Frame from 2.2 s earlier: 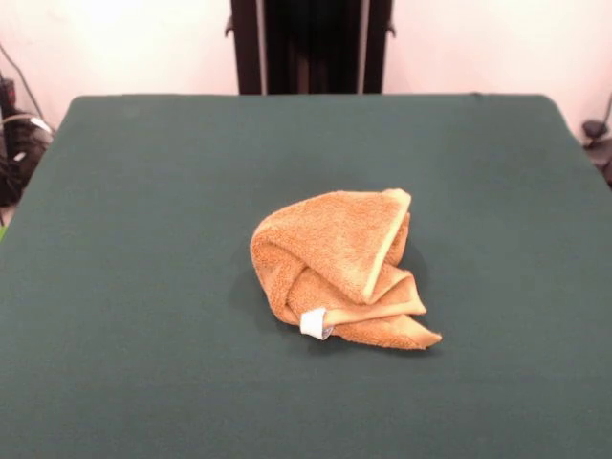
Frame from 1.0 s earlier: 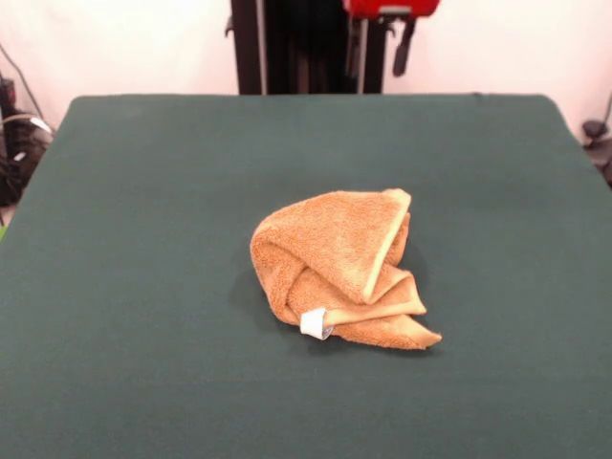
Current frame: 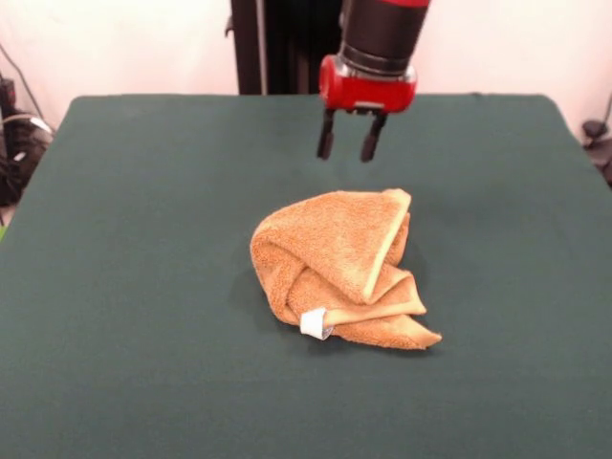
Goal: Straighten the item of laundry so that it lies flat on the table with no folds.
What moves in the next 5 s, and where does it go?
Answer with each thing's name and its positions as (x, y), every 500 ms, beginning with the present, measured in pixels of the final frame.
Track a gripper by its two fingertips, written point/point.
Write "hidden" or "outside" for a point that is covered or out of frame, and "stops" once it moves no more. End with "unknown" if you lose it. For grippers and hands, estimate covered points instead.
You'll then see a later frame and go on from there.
gripper: (363, 158)/(332, 157) (355, 186)/(323, 182) (379, 196)/(345, 189) (412, 217)/(378, 209) (406, 242)/(372, 232) (404, 252)/(370, 242) (430, 220)/(396, 210) (471, 206)/(435, 194) (444, 218)/(409, 204) (392, 238)/(360, 223) (388, 252)/(356, 237)

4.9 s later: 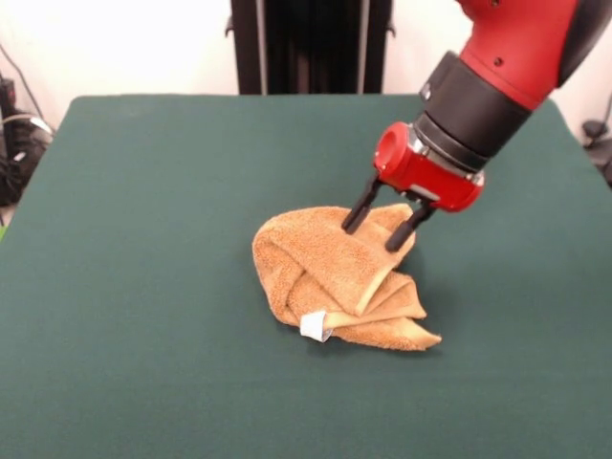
orange towel: (339, 275) (339, 275) (339, 274) (339, 274) (339, 274) (338, 274) (337, 273) (335, 273) (328, 272) stops
gripper: (389, 252)/(356, 238) (420, 248)/(384, 233) (437, 241)/(398, 225) (431, 250)/(395, 235) (413, 260)/(379, 246) (395, 263)/(363, 249) (391, 262)/(361, 248) (385, 263)/(354, 249) (355, 259)/(355, 259) (355, 259)/(355, 259) (364, 246)/(355, 241)

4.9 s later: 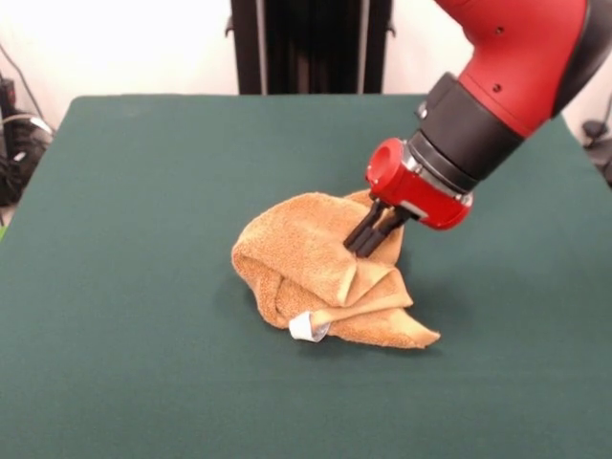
gripper: (354, 255)/(354, 255) (384, 245)/(353, 227) (393, 234)/(359, 215) (394, 234)/(359, 214) (393, 235)/(359, 215) (392, 240)/(358, 221) (384, 248)/(351, 230) (380, 250)/(349, 233) (381, 252)/(349, 235) (380, 256)/(348, 239) (378, 262)/(347, 246)

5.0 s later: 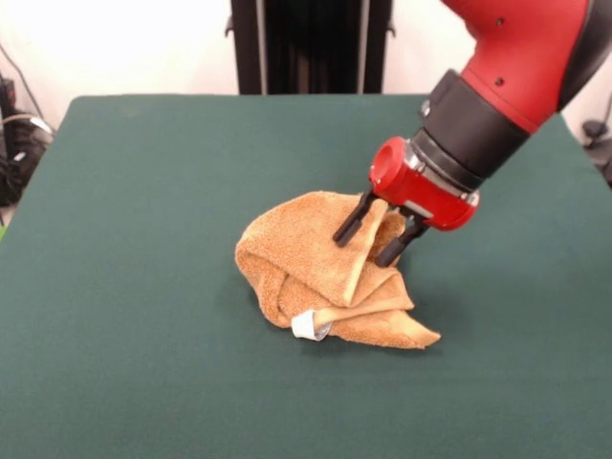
orange towel: (328, 271) (326, 272) (326, 272) (324, 272) (318, 273) (312, 273) (301, 270) (283, 258) (270, 251) (268, 249) (263, 249)
gripper: (378, 262)/(347, 246) (361, 273)/(333, 259) (361, 273)/(333, 259) (360, 273)/(332, 258) (353, 275)/(326, 261) (343, 278)/(317, 263) (332, 274)/(306, 258) (310, 259)/(285, 243) (293, 245)/(269, 228) (287, 241)/(264, 225) (273, 235)/(251, 218)

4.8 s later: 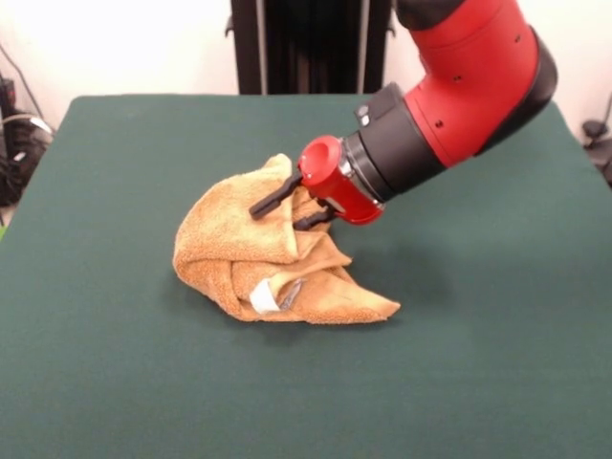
orange towel: (265, 248) (261, 250) (251, 249) (212, 251) (132, 243) (132, 246) (169, 280) (194, 301) (214, 309) (232, 312) (247, 316)
gripper: (280, 237)/(258, 220) (255, 228)/(254, 228) (239, 229)/(239, 229) (152, 233)/(152, 233) (67, 241)/(67, 241) (79, 256)/(79, 256) (112, 249)/(112, 249) (167, 241)/(167, 241) (197, 243)/(197, 243) (223, 236)/(223, 236) (265, 233)/(232, 232)

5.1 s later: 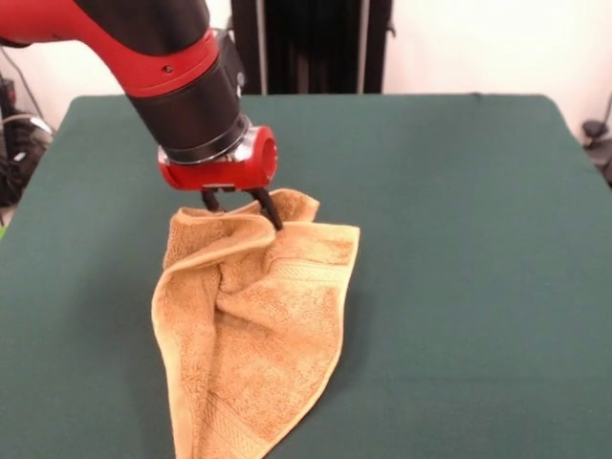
gripper: (270, 231)/(235, 231) (281, 227)/(247, 228) (295, 202)/(261, 204) (300, 160)/(264, 162) (297, 146)/(260, 148) (303, 164)/(265, 167) (308, 198)/(268, 201) (339, 206)/(297, 211) (352, 221)/(309, 227) (359, 256)/(319, 259) (353, 271)/(316, 273)

